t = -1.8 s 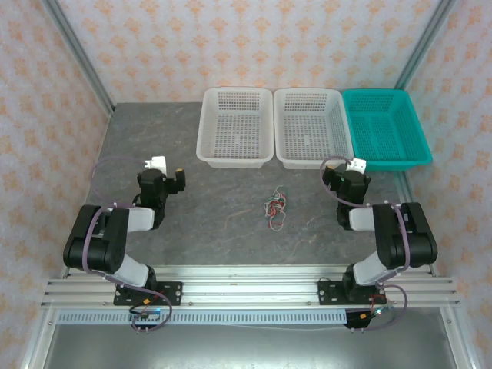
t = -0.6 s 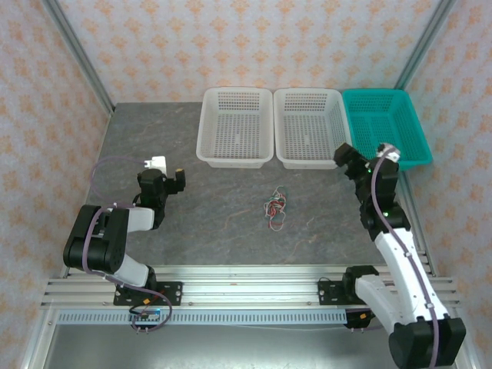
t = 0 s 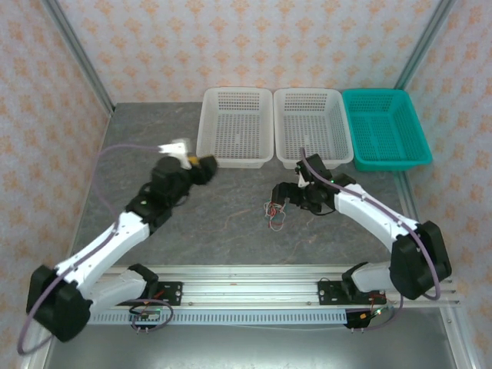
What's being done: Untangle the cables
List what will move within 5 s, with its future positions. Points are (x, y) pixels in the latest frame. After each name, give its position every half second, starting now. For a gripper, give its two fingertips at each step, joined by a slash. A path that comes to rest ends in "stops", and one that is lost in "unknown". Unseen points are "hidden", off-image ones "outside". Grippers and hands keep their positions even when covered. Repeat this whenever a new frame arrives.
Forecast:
white cable: (275, 210) (275, 210) (277, 209) (276, 210) (272, 207) (274, 205) (278, 206) (274, 193) (268, 177) (275, 164) (277, 166)
white cable: (275, 204) (276, 204) (277, 203) (278, 204) (270, 202) (270, 201) (271, 203) (271, 189) (271, 172) (283, 158) (289, 160)
white cable: (274, 207) (275, 207) (277, 206) (277, 206) (268, 204) (269, 205) (270, 206) (270, 191) (270, 173) (283, 158) (289, 160)
red cable: (276, 209) (277, 209) (279, 209) (279, 209) (270, 203) (273, 204) (274, 205) (273, 192) (272, 174) (282, 160) (287, 164)
green cable: (278, 203) (278, 203) (279, 202) (279, 203) (268, 201) (268, 200) (269, 201) (270, 188) (271, 171) (284, 157) (291, 160)
robot's left gripper: (196, 158)/(213, 156) (258, 203)/(269, 204) (261, 205)/(271, 206) (268, 201)/(283, 200) (257, 198)/(265, 197) (247, 195)/(255, 195) (251, 191)/(261, 191) (224, 184)/(236, 184) (218, 186)/(231, 186) (247, 184)/(265, 191) (274, 170)/(274, 170)
robot's right gripper: (277, 198)/(301, 203) (291, 213)/(303, 216) (286, 220)/(287, 220) (286, 216)/(286, 216) (295, 220)/(296, 220) (301, 214)/(312, 218) (289, 196)/(304, 199) (259, 195)/(273, 195) (271, 182)/(271, 182) (305, 152)/(305, 152) (308, 156)/(308, 156)

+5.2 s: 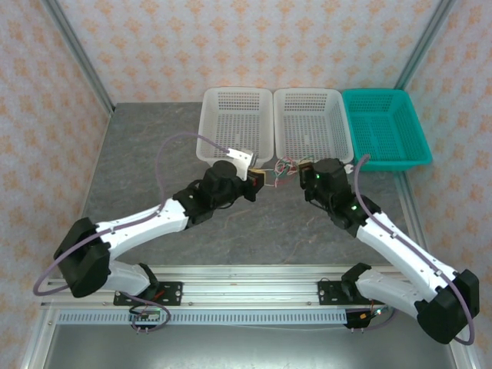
white cable: (274, 171) (244, 211) (251, 210) (249, 199) (226, 185) (223, 186) (221, 189) (227, 199) (228, 202) (224, 205) (223, 209)
white cable: (288, 165) (243, 211) (248, 211) (255, 203) (256, 194) (277, 193) (293, 189) (288, 175) (281, 171) (277, 172) (276, 178)
white cable: (288, 165) (243, 211) (248, 211) (255, 203) (256, 194) (277, 193) (293, 189) (288, 175) (281, 171) (277, 172) (275, 179)
red cable: (286, 169) (246, 216) (246, 215) (255, 203) (262, 197) (282, 196) (298, 192) (292, 179) (286, 175) (283, 173) (280, 181)
green cable: (290, 165) (242, 211) (247, 211) (254, 203) (253, 196) (275, 196) (291, 192) (286, 178) (280, 174) (276, 175) (277, 182)
robot's left gripper: (264, 173)/(264, 173) (251, 207)/(252, 208) (258, 203)/(258, 204) (251, 193)/(251, 193) (181, 168)/(181, 167) (150, 178)/(150, 177) (138, 185)/(139, 185) (190, 197)/(202, 195) (231, 172)/(246, 185) (260, 174)/(261, 174) (246, 176)/(246, 176)
robot's right gripper: (302, 167)/(302, 167) (291, 198)/(305, 208) (261, 213)/(276, 206) (256, 206)/(256, 206) (271, 209)/(272, 209) (298, 206)/(298, 206) (307, 205)/(308, 206) (296, 186)/(297, 187) (293, 182)/(294, 182) (289, 183)/(290, 184) (298, 188)/(299, 188)

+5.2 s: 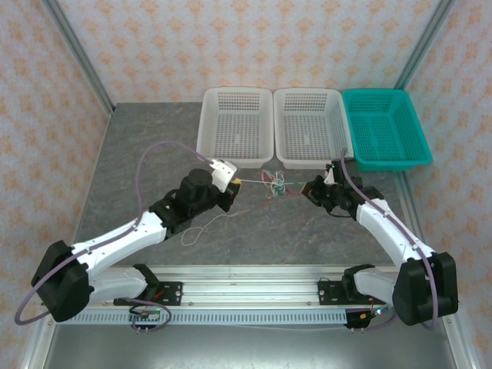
white cable: (223, 210) (201, 204) (201, 145) (209, 81) (228, 131) (228, 145) stops
white cable: (276, 183) (326, 188) (309, 190) (307, 190) (307, 190) (305, 191) (268, 207) (246, 219) (248, 221) stops
white cable: (274, 184) (326, 188) (308, 189) (306, 189) (306, 188) (304, 190) (265, 207) (243, 220) (246, 224) stops
red cable: (279, 188) (325, 199) (309, 204) (307, 205) (309, 204) (306, 205) (272, 219) (253, 228) (257, 229) stops
green cable: (278, 187) (326, 190) (309, 192) (307, 193) (307, 192) (304, 192) (267, 207) (246, 216) (250, 219) stops
robot's left gripper: (238, 179)/(238, 179) (202, 162)/(202, 162) (204, 94)/(204, 94) (215, 13)/(215, 13) (235, 90)/(235, 90) (215, 104)/(239, 104) (223, 137)/(249, 147) (208, 174)/(232, 178) (222, 196)/(234, 195) (239, 201)/(247, 201) (264, 209)/(269, 211)
robot's right gripper: (305, 192)/(306, 192) (335, 207)/(335, 208) (322, 210)/(323, 211) (322, 209)/(323, 210) (322, 208)/(323, 209) (320, 209)/(321, 210) (293, 207)/(294, 208) (266, 228)/(272, 228) (265, 205)/(280, 206) (278, 198)/(290, 203) (275, 205)/(279, 207)

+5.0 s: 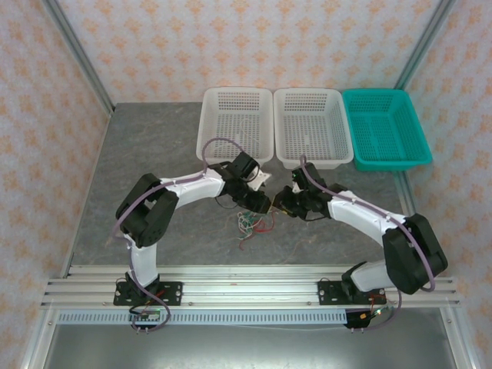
white cable: (249, 221) (251, 220) (252, 209) (248, 212) (248, 211) (258, 208) (268, 205) (279, 200) (279, 198) (275, 201) (272, 201)
white cable: (246, 224) (245, 222) (245, 211) (241, 215) (241, 215) (250, 212) (260, 210) (271, 206) (276, 204) (272, 206) (271, 208)
red cable: (257, 229) (257, 229) (259, 218) (254, 219) (254, 219) (265, 214) (276, 209) (285, 201) (284, 196) (280, 198) (278, 202)
green cable: (251, 218) (249, 217) (248, 204) (244, 208) (244, 209) (251, 208) (257, 206) (264, 204) (267, 204) (265, 206) (264, 207)
robot's left gripper: (264, 209)/(269, 211) (271, 216)/(271, 216) (270, 193)/(270, 193) (260, 192)/(260, 192) (261, 191)/(261, 191) (263, 191)/(263, 191) (231, 188)/(231, 188) (219, 194)/(236, 193) (266, 169)/(279, 181) (286, 186)/(289, 190) (287, 182)/(287, 182)
robot's right gripper: (275, 205)/(279, 207) (277, 208)/(278, 208) (283, 190)/(283, 190) (286, 195)/(297, 200) (266, 204)/(276, 210) (262, 201)/(267, 203) (299, 197)/(300, 197) (312, 184)/(312, 185) (294, 178)/(295, 179) (289, 177)/(290, 177) (293, 180)/(304, 187)

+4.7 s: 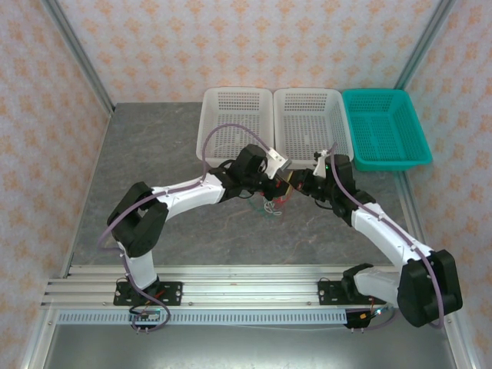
white cable: (273, 201) (271, 201) (272, 198) (263, 189) (240, 187) (165, 182) (165, 162) (186, 139) (192, 88) (237, 127) (241, 138)
white cable: (271, 207) (271, 209) (273, 206) (270, 198) (291, 199) (306, 207) (300, 210) (289, 210) stops
red cable: (278, 198) (278, 204) (277, 200) (282, 204) (304, 214) (317, 222) (312, 221) (303, 219) stops
green cable: (264, 206) (263, 208) (264, 207) (270, 195) (289, 194) (303, 194) (296, 195) (284, 196) stops
robot's left gripper: (290, 186)/(290, 186) (283, 175)/(283, 175) (282, 173)/(282, 173) (264, 168)/(264, 168) (182, 168)/(182, 168) (146, 172)/(147, 172) (158, 166)/(158, 166) (172, 108)/(172, 108) (200, 33)/(200, 33) (241, 96)/(241, 96) (209, 120)/(235, 118)
robot's right gripper: (289, 177)/(290, 177) (299, 192)/(313, 199) (272, 197)/(289, 198) (275, 193)/(276, 194) (307, 198)/(309, 199) (323, 207)/(324, 208) (309, 208)/(310, 208) (297, 206)/(298, 206) (297, 204)/(298, 205) (298, 206)/(298, 207) (300, 207)/(301, 208)

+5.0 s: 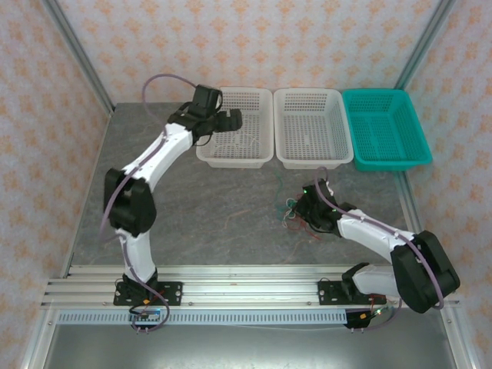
white cable: (290, 211) (273, 219) (259, 225) (259, 226) (259, 226) (259, 226) (260, 226) (256, 222) (251, 216) stops
red cable: (303, 220) (285, 223) (270, 226) (272, 228) (273, 229) (273, 226) (273, 223) (270, 219) (266, 215) stops
green cable: (283, 198) (262, 213) (246, 225) (247, 222) (249, 220) (250, 220) (251, 220) (249, 218) (245, 215) stops
robot's left gripper: (210, 121)/(236, 118) (220, 141)/(244, 144) (221, 175)/(243, 178) (247, 199)/(256, 200) (255, 209)/(259, 209) (253, 211)/(253, 211) (253, 210)/(253, 210) (252, 210)/(252, 210) (245, 209)/(245, 209) (236, 206)/(236, 206) (228, 190)/(239, 192)
robot's right gripper: (300, 207)/(301, 208) (288, 200)/(289, 201) (266, 212)/(281, 210) (265, 208)/(277, 211) (268, 214)/(268, 214) (271, 205)/(281, 210) (272, 206)/(279, 209) (263, 200)/(270, 204) (282, 197)/(282, 197) (304, 193)/(304, 193) (286, 203)/(288, 204)

